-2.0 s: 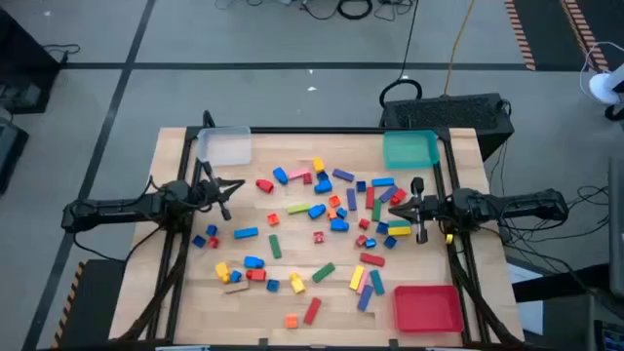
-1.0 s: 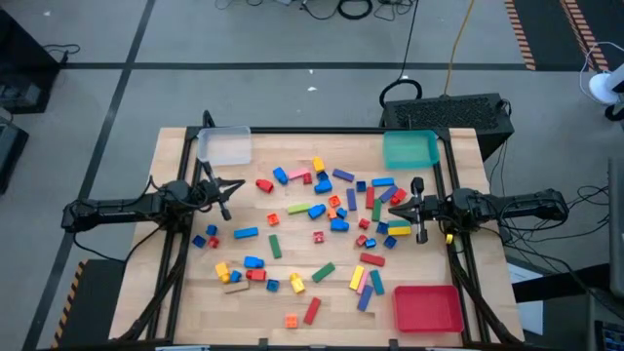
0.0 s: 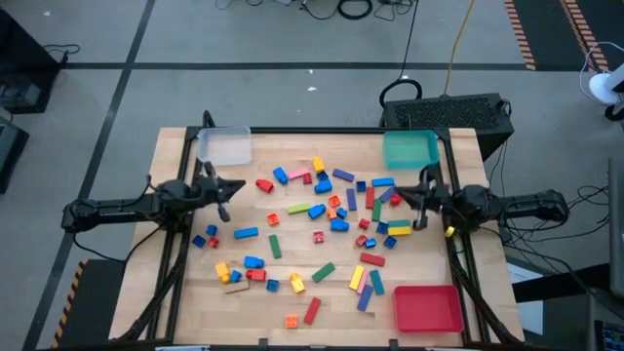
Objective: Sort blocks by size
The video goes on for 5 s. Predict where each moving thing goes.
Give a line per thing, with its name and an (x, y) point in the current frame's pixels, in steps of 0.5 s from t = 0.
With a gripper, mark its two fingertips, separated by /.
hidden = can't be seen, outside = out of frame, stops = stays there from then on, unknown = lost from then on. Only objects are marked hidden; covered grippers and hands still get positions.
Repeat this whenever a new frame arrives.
robot's left gripper: (247, 182)/(247, 183) (239, 167)/(240, 168) (245, 155)/(251, 164) (250, 157)/(256, 166) (249, 155)/(256, 163) (250, 143)/(258, 150) (255, 139)/(262, 147) (254, 140)/(262, 148) (254, 150)/(261, 158) (256, 153)/(262, 161) (257, 155)/(263, 163)
robot's right gripper: (394, 189)/(394, 189) (390, 174)/(393, 170) (367, 160)/(373, 154) (348, 167)/(353, 161) (344, 171)/(348, 164) (344, 176)/(350, 163) (344, 178)/(349, 168) (346, 171)/(347, 169) (367, 150)/(368, 149) (398, 148)/(400, 147) (399, 150)/(402, 150)

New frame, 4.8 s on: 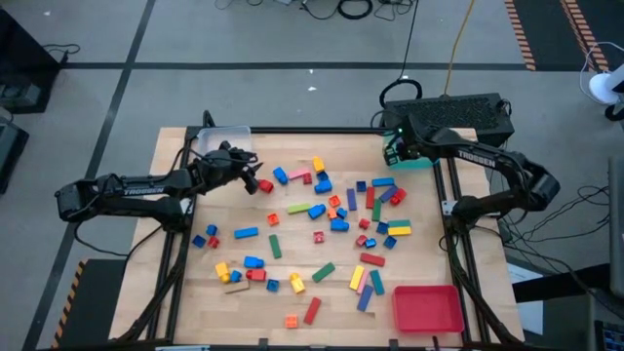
blue rectangular block: (383, 181) (383, 181) (383, 181) (383, 181) (383, 181) hidden hidden (381, 183) hidden (397, 149) (398, 151)
robot's right gripper: (400, 151)/(403, 150) (399, 149)/(402, 148) (400, 149)/(403, 148) (397, 150)/(402, 148) (379, 158)/(382, 153) (378, 181)/(380, 174) (378, 191)/(381, 177) (380, 190)/(381, 182) (367, 167)/(369, 163) (385, 143)/(389, 141) (394, 144)/(399, 141)

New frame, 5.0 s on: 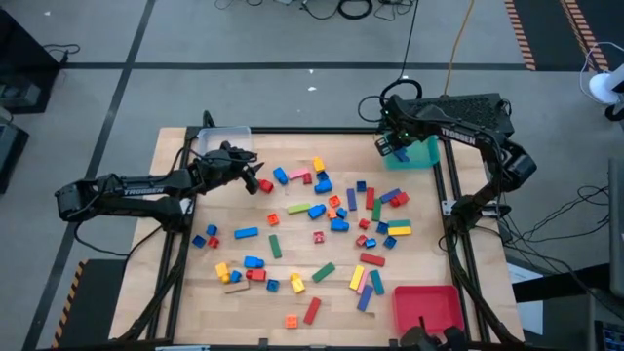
robot's right gripper: (394, 144)/(399, 141) (393, 143)/(397, 141) (390, 150)/(399, 146) (390, 142)/(400, 138) (382, 167)/(388, 158) (384, 198)/(386, 187) (385, 203)/(386, 192) (386, 204)/(387, 194) (385, 202)/(386, 198) (369, 176)/(372, 172) (389, 146)/(393, 143)

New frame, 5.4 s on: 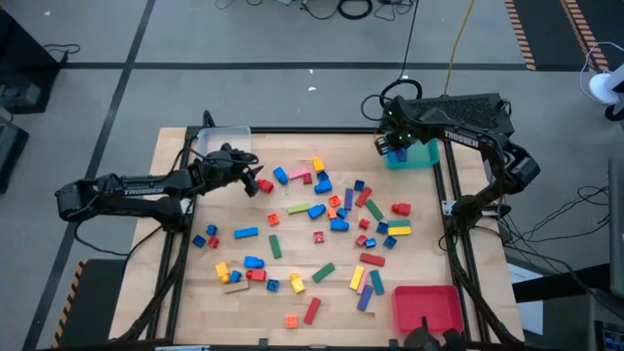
robot's right gripper: (391, 145)/(395, 143) (393, 145)/(397, 144) (390, 146)/(400, 143) (391, 141)/(400, 138) (372, 170)/(380, 164) (365, 204)/(373, 197) (371, 216)/(379, 208) (372, 215)/(377, 210) (370, 207)/(374, 204) (375, 183)/(379, 180) (392, 154)/(396, 153)

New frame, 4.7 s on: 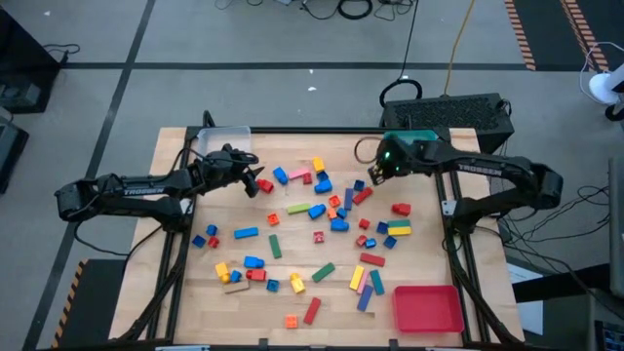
red rectangular block: (363, 196) (363, 196) (363, 196) (363, 196) (363, 196) (363, 196) (363, 196) (363, 196) (368, 184) (376, 164) (386, 144)
robot's right gripper: (382, 168)/(386, 166) (399, 149)/(403, 148) (397, 153)/(401, 152) (396, 154)/(405, 152) (393, 149)/(404, 145) (379, 160)/(385, 150) (368, 194)/(368, 182) (365, 202)/(364, 191) (366, 199)/(366, 194) (371, 181)/(374, 178) (383, 157)/(387, 155)

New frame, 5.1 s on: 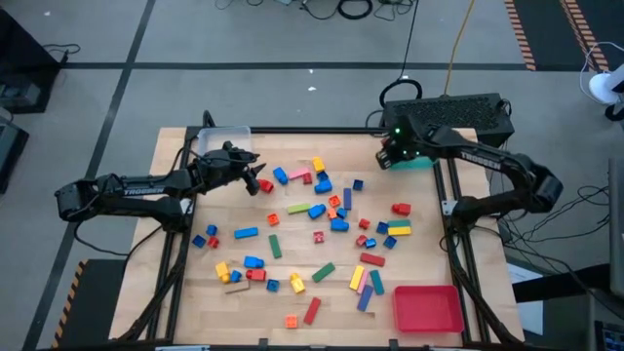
red rectangular block: (391, 141) (403, 138) (402, 146) stops
robot's left gripper: (260, 156)/(266, 164) (260, 156)/(266, 164) (260, 155)/(266, 164) (260, 156)/(266, 164) (260, 156)/(266, 164) (260, 156)/(266, 164) (262, 159)/(268, 167) (269, 161)/(274, 170) (280, 163)/(285, 174) (291, 165)/(296, 181) (293, 169)/(296, 180)
robot's right gripper: (388, 153)/(392, 151) (403, 148)/(407, 147) (400, 155)/(405, 154) (398, 155)/(405, 153) (393, 140)/(400, 138) (370, 159)/(374, 157) (350, 180)/(355, 178) (324, 176)/(326, 172) (328, 174)/(330, 170) (334, 178)/(336, 174) (334, 179)/(336, 174)

